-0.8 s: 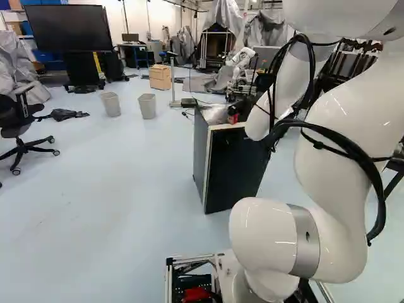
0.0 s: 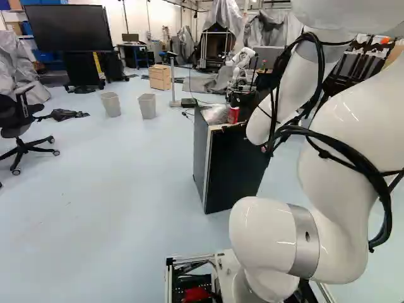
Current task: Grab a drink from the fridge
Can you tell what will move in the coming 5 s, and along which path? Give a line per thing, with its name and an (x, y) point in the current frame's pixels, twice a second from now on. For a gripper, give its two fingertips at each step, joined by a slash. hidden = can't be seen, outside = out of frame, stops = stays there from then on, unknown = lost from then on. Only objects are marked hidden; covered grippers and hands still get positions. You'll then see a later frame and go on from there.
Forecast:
red drink can: (233, 116) (233, 116) (233, 116) (233, 116) (233, 116) (233, 116) (233, 116) (233, 114) (233, 110) (233, 105) (233, 105)
gripper: (223, 128)/(246, 116) (222, 125)/(246, 114) (222, 122)/(245, 112) (222, 120)/(244, 110) (222, 119)/(243, 109) (221, 117)/(242, 109) (224, 117)/(240, 110) (226, 115)/(239, 110) (227, 111)/(239, 106) (227, 107)/(240, 102) (226, 107)/(239, 102)

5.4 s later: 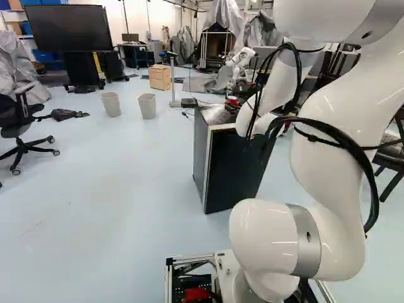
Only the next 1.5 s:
red drink can: (231, 106) (227, 111) (224, 120) (222, 129)
gripper: (225, 108)/(237, 103) (221, 113)/(234, 108) (217, 122)/(231, 117) (216, 131)/(229, 126)

